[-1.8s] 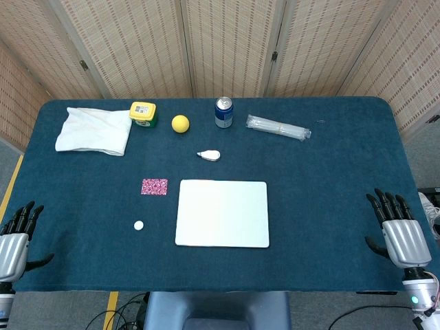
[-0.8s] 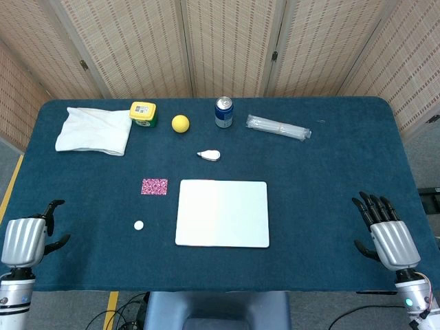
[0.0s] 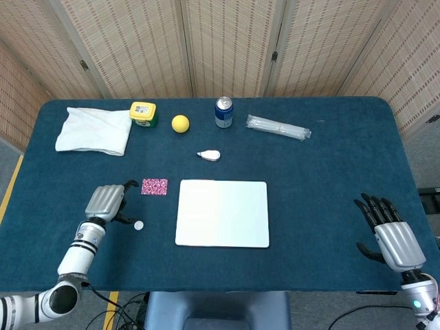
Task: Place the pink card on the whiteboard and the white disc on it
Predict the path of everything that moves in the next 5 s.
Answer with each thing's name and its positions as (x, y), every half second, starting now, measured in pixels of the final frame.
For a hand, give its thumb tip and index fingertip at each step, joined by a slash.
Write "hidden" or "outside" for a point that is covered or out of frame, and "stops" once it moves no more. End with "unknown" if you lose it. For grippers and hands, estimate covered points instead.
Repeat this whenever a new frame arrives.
pink patterned card: (155, 187) (155, 187) (155, 187) (155, 187) (155, 187) (155, 187) (154, 186) (155, 188) (167, 193) (194, 205) (219, 213)
left robot hand: (135, 220)/(138, 185) (146, 212)/(146, 181) (155, 205)/(154, 177) (158, 201)/(159, 174) (157, 199)/(157, 175) (156, 198)/(156, 177) (155, 197)/(155, 177) (156, 198)/(156, 179) (166, 204)/(168, 184) (193, 216)/(195, 195) (218, 222)/(220, 201)
right robot hand: (357, 243)/(355, 200) (359, 245)/(356, 201) (359, 245)/(356, 202) (358, 244)/(356, 202) (358, 242)/(357, 199) (359, 241)/(357, 199) (359, 241)/(357, 198) (358, 242)/(356, 199) (358, 242)/(357, 198) (377, 237)/(384, 191) (404, 230)/(420, 181)

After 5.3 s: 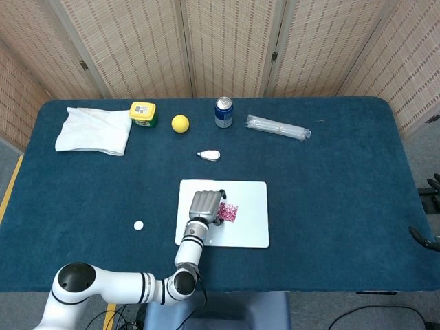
small white disc: (139, 225) (139, 225) hidden (139, 225) (139, 225) (139, 225) (139, 226) (143, 226) (157, 221) (185, 212) (213, 210)
left robot hand: (223, 220)/(225, 198) (208, 221)/(210, 199) (153, 232)/(154, 210) (140, 229)/(140, 212) (142, 232)/(141, 217) (141, 232)/(140, 219) (142, 232)/(140, 220) (146, 232)/(144, 220) (160, 227)/(158, 215) (187, 218)/(186, 206) (214, 215)/(214, 204)
right robot hand: (410, 228)/(428, 179) (397, 232)/(408, 184) (380, 241)/(385, 195) (373, 242)/(376, 197) (370, 241)/(372, 197) (369, 241)/(371, 197) (369, 241)/(371, 197) (369, 241)/(371, 196) (373, 239)/(376, 194) (385, 233)/(393, 187) (400, 226)/(414, 179)

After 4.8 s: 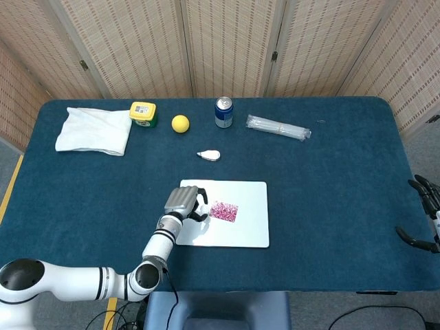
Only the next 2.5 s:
small white disc: (206, 209) (223, 210) (227, 211) stops
left robot hand: (207, 214)/(206, 203) (225, 217)/(225, 205) (228, 217)/(229, 206) (217, 220)/(221, 200) (166, 229)/(170, 198) (100, 241)/(101, 199)
right robot hand: (396, 228)/(408, 181) (407, 224)/(423, 177) (409, 223)/(424, 177) (407, 226)/(422, 179) (394, 231)/(403, 185) (376, 237)/(377, 192)

